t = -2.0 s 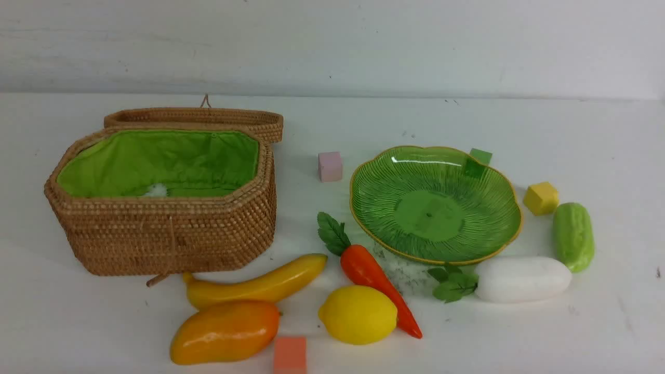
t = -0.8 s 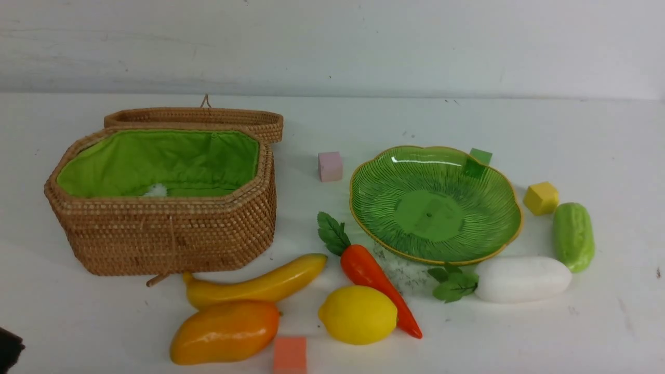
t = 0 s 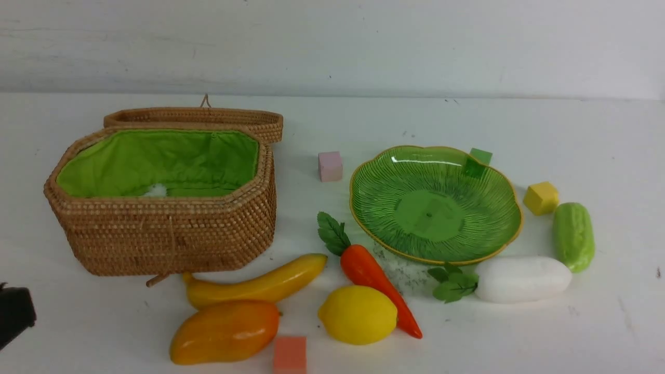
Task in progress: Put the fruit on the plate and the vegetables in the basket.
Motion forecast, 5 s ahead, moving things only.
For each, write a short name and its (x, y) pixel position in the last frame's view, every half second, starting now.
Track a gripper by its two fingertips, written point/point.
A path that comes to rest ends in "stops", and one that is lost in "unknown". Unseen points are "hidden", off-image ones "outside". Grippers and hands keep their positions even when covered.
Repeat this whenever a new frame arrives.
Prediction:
orange mango: (224, 331) (224, 331) (224, 331) (224, 332) (225, 334) (224, 336) (211, 353) (251, 320) (378, 215) (441, 183) (459, 200)
robot's left gripper: (23, 305)/(23, 305) (129, 344)/(129, 344) (190, 320)/(190, 320) (228, 309)/(236, 353) (236, 312)/(242, 355) (228, 330)/outside (224, 342)/outside (217, 299)/(239, 338) (392, 145)/(424, 174) (430, 185)/(456, 211) (436, 160)/(469, 187)

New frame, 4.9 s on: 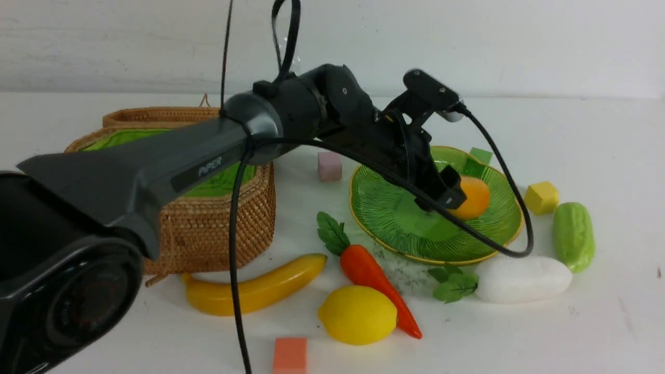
orange mango: (457, 197) (466, 211) (466, 215) (459, 210) (464, 213) (469, 215) (470, 217) (469, 216) (471, 217) (480, 220) (476, 218)
yellow banana: (255, 288) (255, 288) (255, 288) (254, 288) (253, 289) (252, 290) (269, 276) (361, 204) (419, 175) (418, 197) (418, 205)
robot's left gripper: (433, 169)/(467, 198) (369, 139)/(369, 139) (226, 302)/(227, 302) (253, 280)/(268, 321) (258, 272)/(271, 309) (254, 284)/(267, 316) (262, 278)/(271, 302) (342, 179)/(361, 202) (425, 170)/(442, 187) (414, 166)/(447, 196) (393, 94)/(394, 94)

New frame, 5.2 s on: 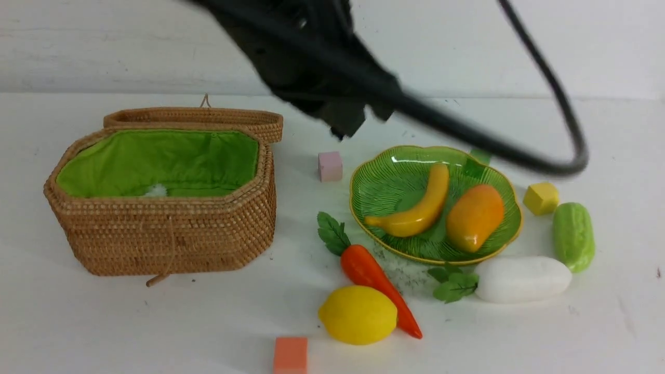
yellow lemon: (359, 315) (359, 315) (359, 316) (360, 318) (383, 259) (424, 161) (410, 175) (406, 182) (397, 181) stops
robot's left gripper: (345, 133)/(345, 133) (311, 307)/(316, 341) (354, 279)/(365, 337) (356, 306)/(361, 355) (358, 254)/(376, 302) (404, 158)/(438, 183) (396, 161)/(436, 185) (385, 98)/(394, 101) (135, 100)/(135, 101) (30, 262)/(30, 263) (26, 265)/(26, 265)
robot's right gripper: outside outside outside outside outside outside outside outside (560, 269)/(575, 264) (394, 307)/(408, 293) (380, 315)/(408, 296)

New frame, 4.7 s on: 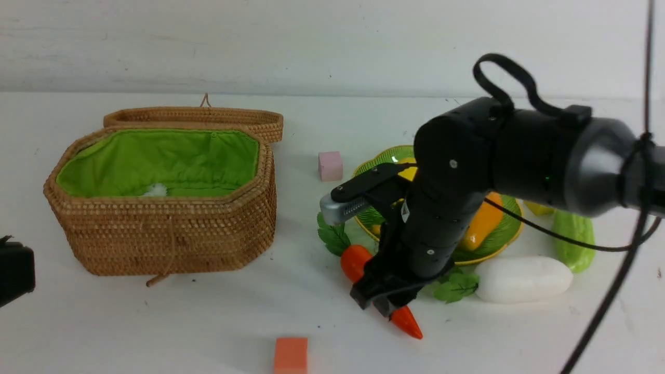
orange carrot with leaves: (369, 275) (370, 275) (335, 227) (233, 139) (149, 99) hidden hidden hidden hidden hidden hidden
white radish with leaves: (506, 280) (506, 280) (506, 280) (506, 280) (506, 280) (506, 280) (506, 280) (506, 283) (504, 289) (505, 304) (422, 280)
robot's left gripper: (26, 265)/(26, 265) (26, 265)/(26, 265) (18, 270)/(18, 270) outside outside (14, 301)/(14, 301) (57, 350)/(57, 350) (56, 361)/(56, 361) (58, 364)/(58, 364) (60, 368)/(60, 369) (58, 369)/(59, 370)
robot's right gripper: (379, 309)/(403, 290) (373, 315)/(400, 296) (367, 321)/(385, 307) (228, 142)/(245, 120) (172, 156)/(199, 112) (310, 88)/(322, 72) (578, 200)/(582, 195) (534, 293)/(545, 245) (521, 313)/(521, 271) (516, 329)/(516, 292) (493, 356)/(488, 312)

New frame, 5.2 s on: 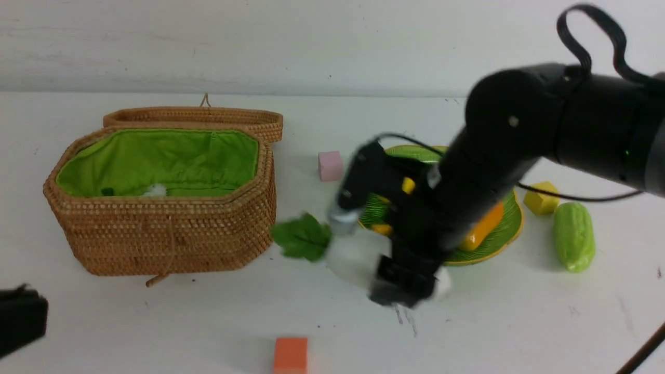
white radish with leaves: (367, 259) (213, 156) (169, 161) (180, 191) stops
green cucumber: (572, 237) hidden (572, 237) (572, 237) (572, 237) (576, 240) (578, 219) (477, 137) (360, 135) (172, 122) hidden
robot's left gripper: (38, 312)/(39, 313) outside outside (22, 287)/(24, 289) (70, 319)/(72, 323) (70, 315)/(71, 320) (58, 300)/(60, 304) (13, 256)/(16, 258) outside outside outside
robot's right gripper: (380, 297)/(389, 251) (164, 136)/(190, 93) (164, 141)/(191, 91) (398, 30)/(398, 30) (593, 201)/(613, 204) (552, 234)/(597, 240) (564, 251)/(600, 256) (440, 116)/(476, 117) (309, 104)/(341, 97) (145, 132)/(170, 99) (145, 140)/(175, 98)

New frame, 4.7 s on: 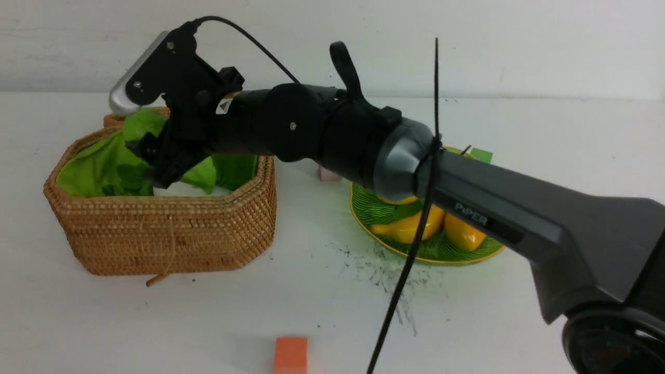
robot's right gripper: (136, 143)/(171, 98) (232, 116)/(252, 95) (455, 200)/(456, 199) (590, 348)/(593, 347) (644, 329)/(648, 326) outside outside outside stops

